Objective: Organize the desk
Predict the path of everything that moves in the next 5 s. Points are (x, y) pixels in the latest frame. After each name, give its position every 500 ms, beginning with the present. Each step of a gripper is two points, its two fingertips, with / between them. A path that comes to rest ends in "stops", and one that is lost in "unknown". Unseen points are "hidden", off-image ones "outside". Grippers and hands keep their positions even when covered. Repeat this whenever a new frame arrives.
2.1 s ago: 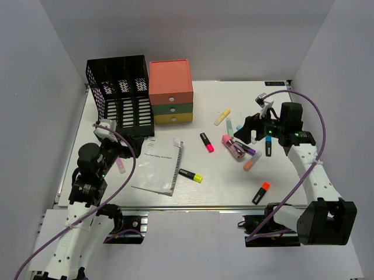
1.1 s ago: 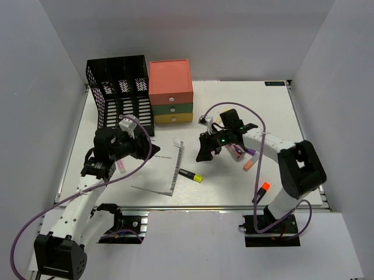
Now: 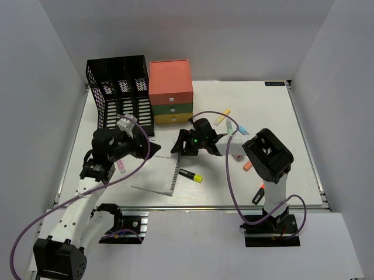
white spiral-bound booklet: (158, 166) (159, 165) (167, 161) (175, 151) (176, 144) (175, 140) (172, 136) (164, 128) (151, 107) (133, 89) (116, 76)
black highlighter with yellow cap: (191, 176) (191, 176) (194, 175) (200, 168) (201, 158) (199, 153) stops
robot's left gripper: (148, 140)/(160, 146) (148, 140)/(160, 146) (147, 140)/(160, 146) (145, 141)/(159, 146) (144, 136)/(158, 140) (154, 135)/(164, 140) (165, 137)/(167, 141) (164, 136)/(164, 136) (144, 108)/(144, 108) (116, 83)/(116, 83) (109, 81)/(109, 81)
robot's right gripper: (171, 152)/(180, 154) (173, 153)/(173, 153) (179, 144)/(179, 144) (179, 138)/(179, 138) (181, 129)/(181, 129) (185, 128)/(185, 128) (187, 130)/(187, 130) (186, 125)/(187, 119) (216, 115)/(217, 115) (220, 135)/(220, 135) (222, 136)/(222, 136)

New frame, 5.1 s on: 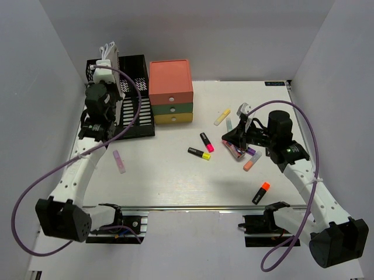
white spiral-bound booklet: (113, 73) (117, 74) (116, 81) (119, 92) (121, 98) stops
robot's left gripper: (110, 81)/(110, 81) (116, 78)/(116, 78) (115, 83)/(115, 83) (116, 92)/(120, 91) (105, 88)/(119, 85) (110, 104)/(125, 103) (116, 132)/(133, 132) (114, 134)/(132, 134) stops
robot's right gripper: (222, 136)/(222, 136) (222, 136)/(222, 136) (221, 137)/(221, 137) (221, 137)/(221, 137) (219, 140)/(222, 135) (204, 147)/(207, 142) (175, 124)/(184, 123) (166, 104)/(173, 106) (168, 102)/(175, 105) (167, 100)/(174, 102) (169, 99)/(172, 100)

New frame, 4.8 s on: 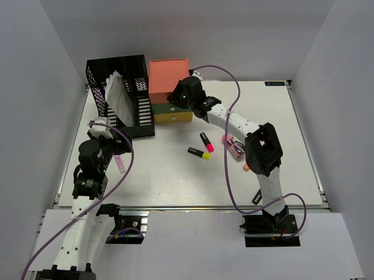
red drawer with white knob: (171, 85) (171, 89) (175, 97) stops
pastel purple highlighter: (119, 162) (119, 162) (119, 162) (119, 162) (119, 162) (119, 162) (119, 162) (119, 162) (121, 161) (131, 143) (146, 111)
robot's left gripper: (114, 134)/(131, 134) (113, 134)/(131, 134) (113, 134)/(131, 134) (112, 135)/(131, 134) (121, 139)/(124, 138) (112, 153)/(122, 146) (113, 162)/(123, 156) (117, 165)/(125, 160) (120, 162)/(124, 160) (131, 148)/(135, 146) (145, 112)/(149, 114)
robot's right gripper: (169, 98)/(173, 100) (171, 102)/(174, 103) (175, 111)/(178, 112) (173, 123)/(183, 124) (196, 132)/(196, 132) (208, 140)/(211, 133) (213, 145)/(215, 137) (216, 145)/(218, 136) (219, 143)/(221, 134) (220, 144)/(222, 134) (222, 141)/(225, 131)

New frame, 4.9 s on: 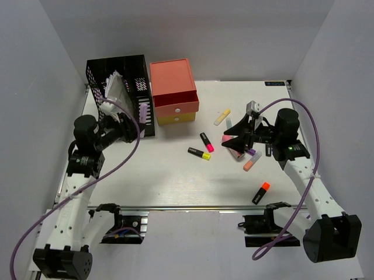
pastel purple highlighter: (143, 120) (157, 86) (171, 85) (176, 97) (175, 104) stops
pastel blue highlighter: hidden hidden hidden hidden hidden (247, 134) (247, 134) (247, 134) (246, 134) (239, 127) (212, 104)
robot's left gripper: (142, 122)/(145, 124) (153, 84)/(156, 88) (175, 87)/(177, 92) (173, 91)/(175, 95) (166, 82)/(173, 92) (158, 110)/(159, 111) (146, 127)/(158, 133) (140, 127)/(154, 132) stops
robot's right gripper: (221, 142)/(223, 133) (224, 140)/(227, 130) (227, 138)/(231, 128) (229, 137)/(232, 128) (230, 136)/(233, 127) (237, 122)/(242, 118) (244, 125)/(254, 119) (245, 135)/(254, 128) (242, 138)/(248, 132) (246, 134)/(248, 132) (215, 92)/(217, 87)

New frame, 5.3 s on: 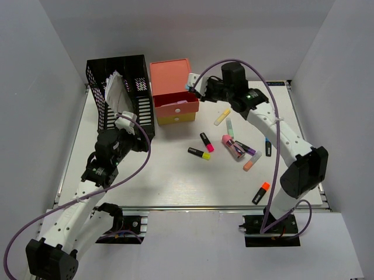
pastel blue highlighter: (197, 91) (179, 93) (175, 99) (176, 101) hidden hidden hidden hidden hidden hidden hidden
pastel orange highlighter: (252, 161) (252, 161) (252, 161) (252, 161) (252, 161) (252, 161) (252, 161) (252, 161) (252, 161) (252, 161) (237, 141)
robot's left gripper: (138, 129)/(153, 134) (138, 130)/(153, 134) (138, 130)/(153, 134) (138, 130)/(153, 134) (149, 131)/(150, 131) stops
robot's right gripper: (197, 92)/(198, 87) (179, 94)/(179, 89) (174, 100)/(175, 94) (175, 96)/(176, 90) (226, 94)/(229, 92) (246, 157)/(247, 151) (252, 171)/(248, 159) (252, 168)/(248, 158) (254, 164)/(250, 156) (253, 163)/(251, 159) (239, 145)/(239, 140)

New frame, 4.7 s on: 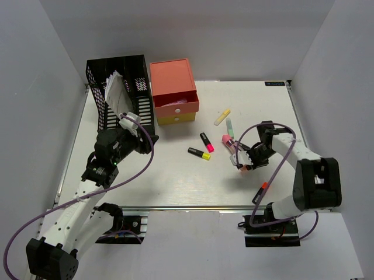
pastel orange highlighter: (251, 164) (231, 129) (193, 97) (182, 95) (176, 102) (174, 103) hidden (174, 103) stops
robot's left gripper: (148, 130)/(158, 136) (147, 130)/(158, 136) (146, 129)/(157, 135) (146, 130)/(157, 136) (145, 130)/(157, 136) (161, 133)/(162, 134) (200, 113)/(206, 117) (226, 105)/(234, 111) (222, 108)/(229, 113) (217, 112)/(225, 117) (217, 112)/(225, 118)
robot's right gripper: (252, 167)/(250, 163) (227, 130)/(228, 125) (186, 93)/(187, 88) (179, 93)/(180, 89) (178, 95)/(182, 87) (226, 87)/(226, 87) (244, 115)/(248, 115) (252, 118)/(262, 117) (258, 118)/(264, 117) stops

